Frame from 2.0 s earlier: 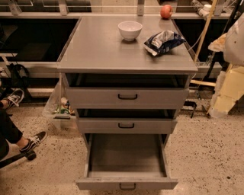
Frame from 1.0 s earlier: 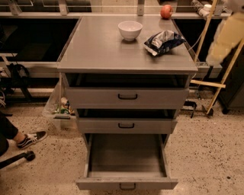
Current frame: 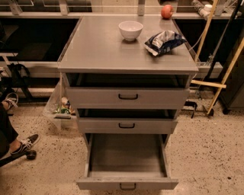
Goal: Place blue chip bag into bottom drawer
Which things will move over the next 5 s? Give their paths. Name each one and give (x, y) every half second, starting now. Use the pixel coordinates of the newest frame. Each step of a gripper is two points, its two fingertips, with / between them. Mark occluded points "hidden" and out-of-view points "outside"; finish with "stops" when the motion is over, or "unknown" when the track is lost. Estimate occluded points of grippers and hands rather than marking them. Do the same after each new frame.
robot gripper: outside outside outside outside outside outside (212, 14)/(230, 70) (205, 11)/(219, 65) (186, 18)/(195, 61) (180, 11)/(187, 48) (174, 5)/(180, 35)

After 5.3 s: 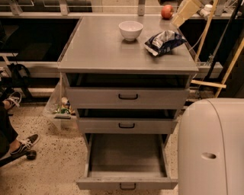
blue chip bag: (164, 43) (164, 43) (164, 43) (164, 43) (163, 43) (163, 43) (161, 46) (161, 47) (164, 47) (186, 47) (206, 56)
robot gripper: (170, 0)/(175, 26) (168, 3)/(168, 34) (166, 6)/(162, 41) (164, 11)/(158, 48) (163, 18)/(158, 53) (162, 25)/(159, 58) (159, 37)/(159, 56) (161, 43)/(162, 51) (166, 41)/(167, 48) (191, 39)/(193, 48) (214, 46)/(221, 58)

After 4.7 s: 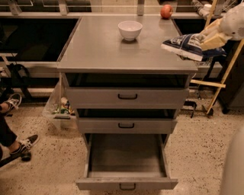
blue chip bag: (193, 47) (207, 56) (197, 66) (182, 83) (171, 105) (164, 111) (155, 121) (147, 134) (144, 141) (144, 143) (146, 144)
robot gripper: (199, 38)/(202, 48) (215, 46)/(221, 58) (205, 55)/(210, 67) (191, 73)/(195, 84) (179, 96)/(183, 107) (172, 102)/(175, 113) (162, 112)/(165, 122) (154, 125)/(156, 136) (151, 132)/(152, 142) (150, 136)/(151, 145) (152, 138)/(152, 146)

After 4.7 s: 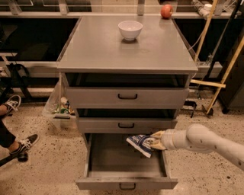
blue chip bag: (144, 144) (147, 144) (150, 146) (150, 149) (146, 155) (145, 158) (144, 160) (144, 159) (144, 160) (144, 161) (144, 162)
robot gripper: (150, 137)/(151, 146) (153, 138)/(153, 146) (155, 141)/(155, 148) (155, 144)/(154, 151) (151, 148)/(150, 156) (149, 151)/(148, 159) (148, 152)/(147, 160) (148, 151)/(147, 160) (150, 147)/(147, 163) (152, 142)/(146, 168) (155, 141)/(146, 171)

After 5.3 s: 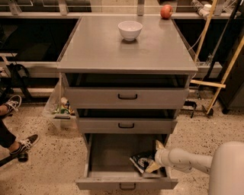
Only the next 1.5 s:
robot gripper: (157, 141)/(146, 171) (155, 135)/(136, 165) (153, 130)/(127, 159) (152, 126)/(120, 155)

